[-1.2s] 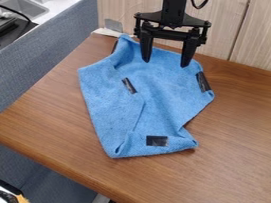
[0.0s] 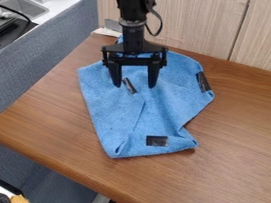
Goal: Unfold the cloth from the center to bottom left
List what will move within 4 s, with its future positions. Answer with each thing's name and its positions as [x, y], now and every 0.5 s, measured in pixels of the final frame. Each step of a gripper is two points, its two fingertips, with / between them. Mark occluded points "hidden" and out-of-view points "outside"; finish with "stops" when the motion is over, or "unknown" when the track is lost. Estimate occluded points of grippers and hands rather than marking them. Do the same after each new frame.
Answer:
blue cloth with black tape: [143, 98] [143, 98] [144, 98] [144, 97] [143, 96] [135, 96] [130, 98] [127, 100] [123, 102]
black robot gripper: [118, 87]/[151, 88] [122, 93]/[149, 95] [128, 96]/[145, 97] [129, 88]/[138, 88] [100, 76]/[109, 75] [59, 85]/[69, 83] [42, 98]/[59, 95] [32, 110]/[58, 104] [22, 121]/[56, 113]

